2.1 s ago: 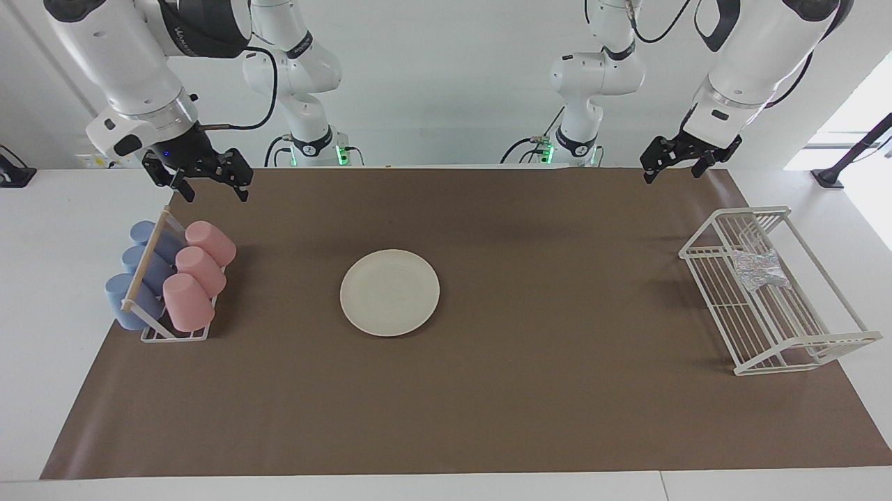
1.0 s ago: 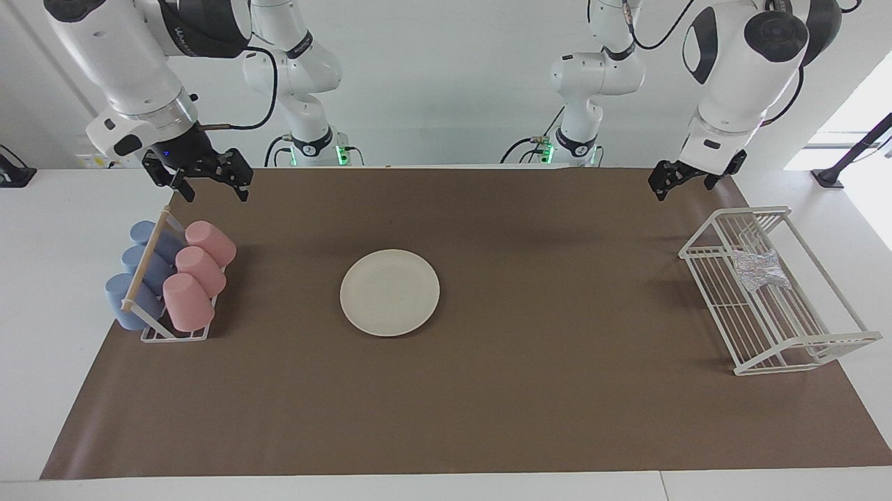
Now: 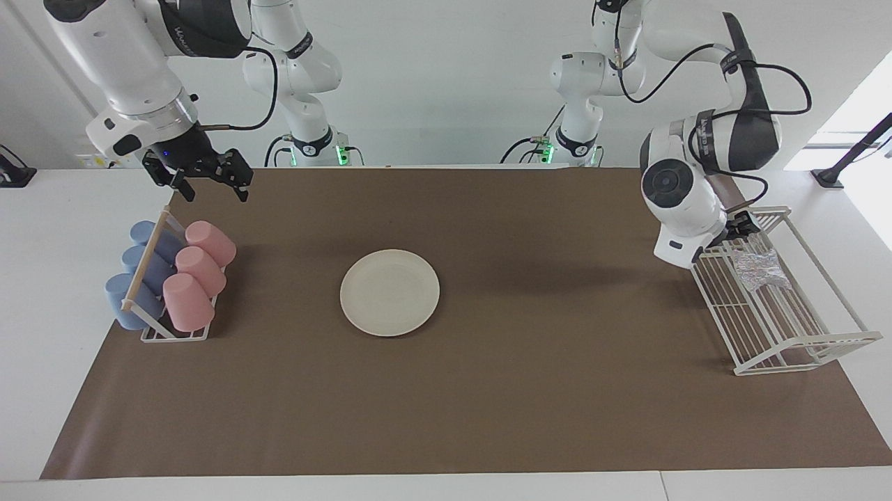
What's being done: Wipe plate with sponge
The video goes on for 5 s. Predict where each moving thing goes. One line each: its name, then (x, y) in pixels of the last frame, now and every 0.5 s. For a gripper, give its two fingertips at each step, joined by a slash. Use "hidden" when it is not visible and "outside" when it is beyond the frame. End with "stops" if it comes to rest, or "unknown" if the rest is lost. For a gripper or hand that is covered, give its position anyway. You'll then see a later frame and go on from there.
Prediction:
silver mesh sponge: (760, 270) (760, 270) (764, 271) (765, 271) (654, 235) (618, 222) (559, 201) (499, 176) (477, 168) (470, 165) (471, 161)
robot's left gripper: (713, 267)/(759, 252) (730, 275)/(773, 262) (753, 271)/(759, 269) (753, 268)/(755, 267) (691, 241)/(693, 240) (637, 214)/(638, 213) (573, 197)/(573, 197) (505, 168)/(506, 169) (488, 158)/(488, 160) stops
robot's right gripper: (194, 198)/(244, 198) (195, 197)/(244, 198) (195, 196)/(244, 198) (195, 196)/(244, 198) (197, 194)/(245, 198) (233, 173)/(273, 189) (324, 145)/(350, 174) (422, 139)/(434, 167) (461, 138)/(467, 166) (460, 142)/(465, 168) (464, 154)/(467, 163)

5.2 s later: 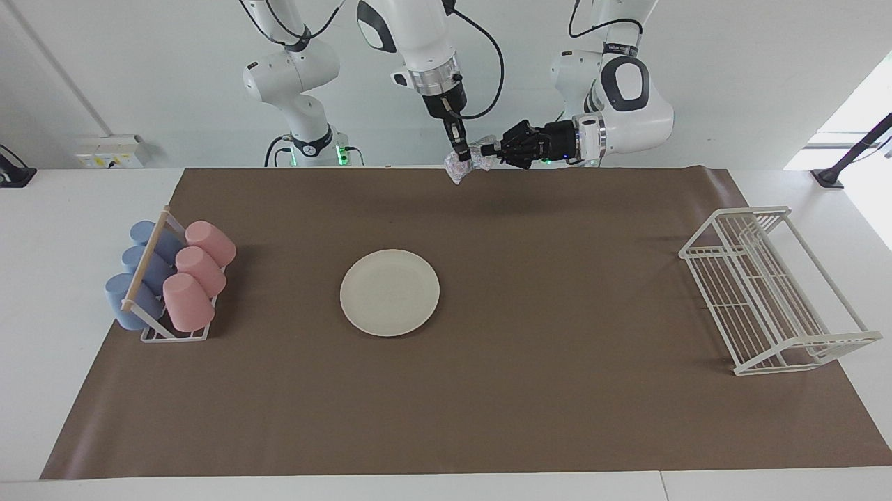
silver mesh sponge: (471, 160) (465, 164) (444, 215) (425, 266) (411, 284) (402, 286) (410, 283) (386, 292) (374, 296) (402, 284) (419, 253)
robot's left gripper: (485, 152)/(485, 153) (485, 147)/(486, 156) (494, 142)/(501, 166) (528, 163)/(544, 181) (559, 177)/(586, 190) (582, 188)/(615, 195) (588, 190)/(622, 195) (588, 190)/(622, 195) (588, 190)/(622, 195) (588, 190)/(622, 195) (582, 189)/(613, 193)
robot's right gripper: (465, 157)/(466, 161) (465, 158)/(466, 161) (433, 216)/(434, 219) (417, 270)/(419, 273) (393, 290)/(395, 293) (372, 297)/(374, 300) (407, 282)/(409, 285) (366, 299)/(368, 301) (385, 292)/(387, 295) (405, 283)/(407, 286) (414, 243)/(416, 246)

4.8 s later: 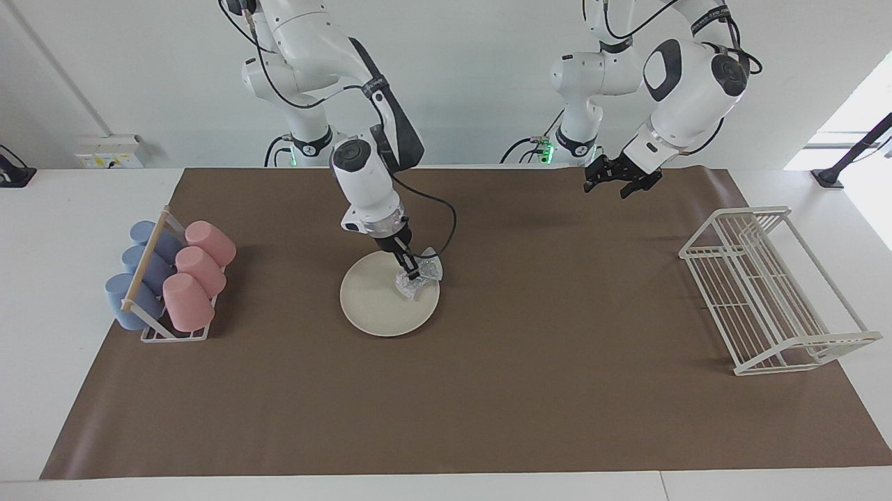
silver mesh sponge: (420, 276) (421, 222) (456, 156) (461, 157) (463, 157) (462, 158) (460, 159) (463, 159) (492, 179) (543, 200) (654, 200)
robot's left gripper: (588, 190)/(622, 195) (565, 181)/(586, 189) (540, 157)/(545, 173) (494, 149)/(503, 166) (485, 148)/(492, 163) (477, 153)/(480, 158) (479, 156)/(479, 156) (481, 156)/(481, 157) (517, 182)/(518, 182) (580, 203)/(582, 202) (667, 191)/(669, 190)
robot's right gripper: (414, 271)/(416, 274) (409, 199)/(410, 202) (447, 157)/(448, 161) (456, 157)/(458, 160) (456, 157)/(457, 161) (456, 157)/(457, 161) (456, 158)/(457, 161) (427, 150)/(442, 169) (332, 158)/(367, 178) (244, 180)/(288, 189) (221, 201)/(269, 201)

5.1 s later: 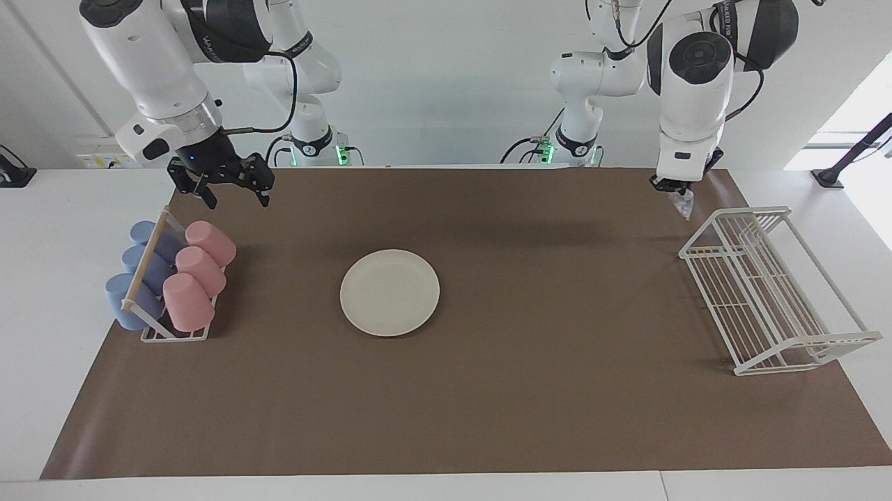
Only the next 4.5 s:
silver mesh sponge: (683, 199) (743, 221) (757, 244) (764, 261) (761, 265) stops
robot's left gripper: (689, 190)/(691, 189) (759, 229)/(761, 228) (762, 255)/(764, 253) (755, 262)/(757, 260) (742, 269)/(761, 254) (723, 276)/(759, 245) (706, 262)/(740, 230) (688, 214)/(724, 194) (662, 171)/(703, 163) (663, 177)/(706, 174)
robot's right gripper: (216, 206)/(265, 204) (200, 211)/(250, 210) (203, 205)/(253, 203) (192, 204)/(242, 202) stops

